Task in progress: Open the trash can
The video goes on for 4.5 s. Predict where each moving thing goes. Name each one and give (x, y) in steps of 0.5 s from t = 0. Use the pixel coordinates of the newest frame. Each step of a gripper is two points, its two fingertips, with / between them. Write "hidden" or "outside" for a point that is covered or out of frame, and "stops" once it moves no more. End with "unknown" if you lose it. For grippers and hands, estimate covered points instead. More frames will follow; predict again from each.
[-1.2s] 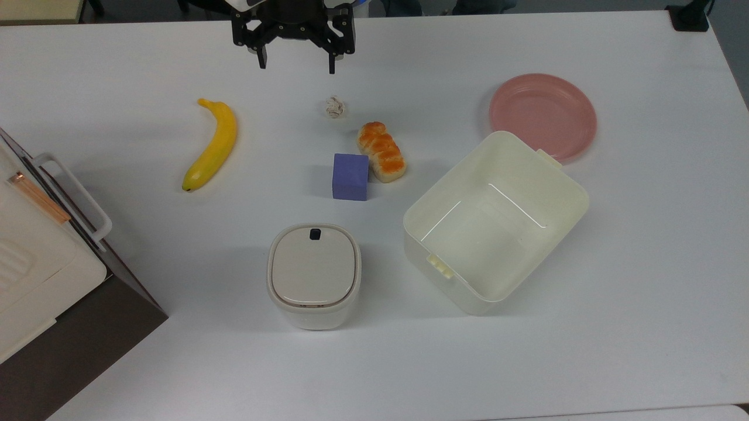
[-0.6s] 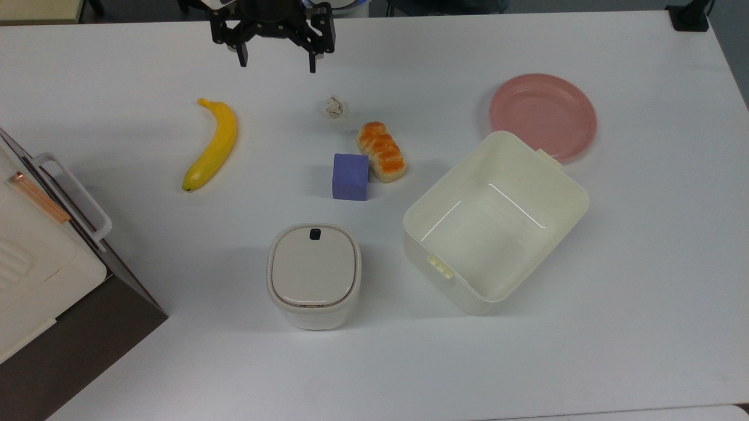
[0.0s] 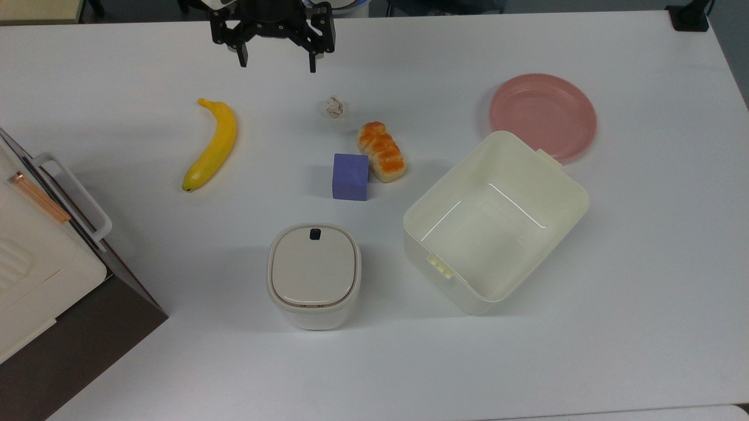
white trash can lid: (314, 267) (314, 267) (314, 267) (314, 267) (314, 267) (314, 267) (314, 268) (314, 267) (312, 276) (311, 284)
gripper: (249, 66)/(311, 71) (250, 67)/(313, 70) (265, 74)/(321, 74) (287, 91)/(305, 91) (297, 140)/(298, 140) (305, 212)/(307, 212) (308, 254)/(312, 254) (312, 255)/(315, 256) (288, 161)/(309, 162) (273, 90)/(337, 90)

